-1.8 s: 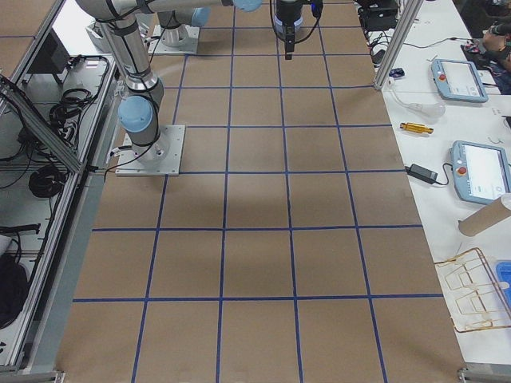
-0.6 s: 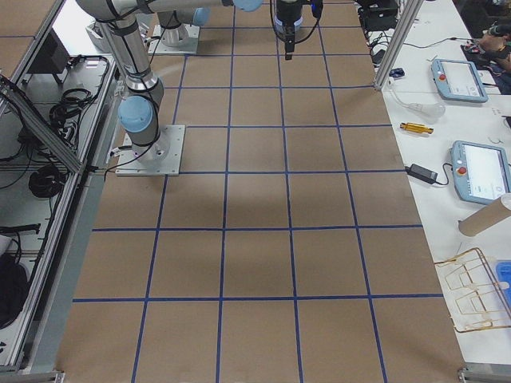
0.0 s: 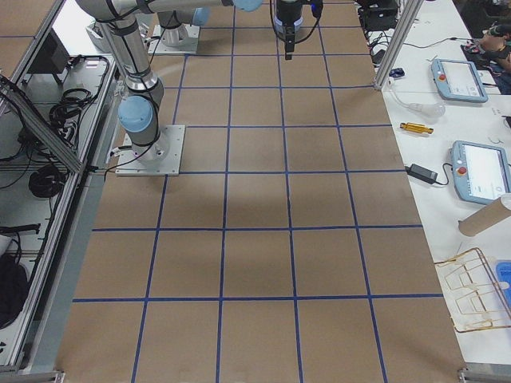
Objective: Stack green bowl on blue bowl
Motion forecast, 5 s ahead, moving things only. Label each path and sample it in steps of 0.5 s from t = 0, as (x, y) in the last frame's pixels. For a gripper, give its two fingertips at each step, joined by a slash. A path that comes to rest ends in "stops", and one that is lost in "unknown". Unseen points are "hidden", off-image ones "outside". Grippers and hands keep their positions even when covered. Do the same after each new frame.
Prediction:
robot's left gripper: outside outside outside outside outside outside outside outside (279, 3)/(278, 3) (276, 13)/(275, 13) (275, 15)/(274, 15)

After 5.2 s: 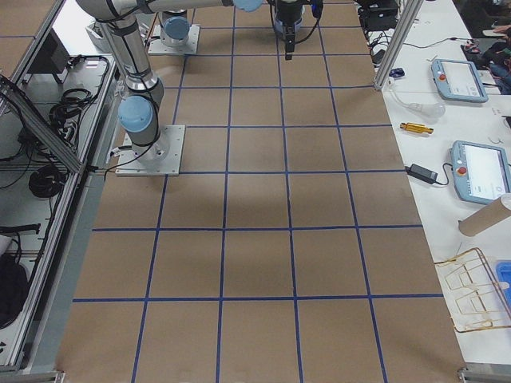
robot's left gripper: (274, 14)/(273, 14) (272, 15)/(272, 15) (272, 16)/(271, 16) (276, 15)/(268, 16) (282, 0)/(266, 2) outside outside outside outside stops

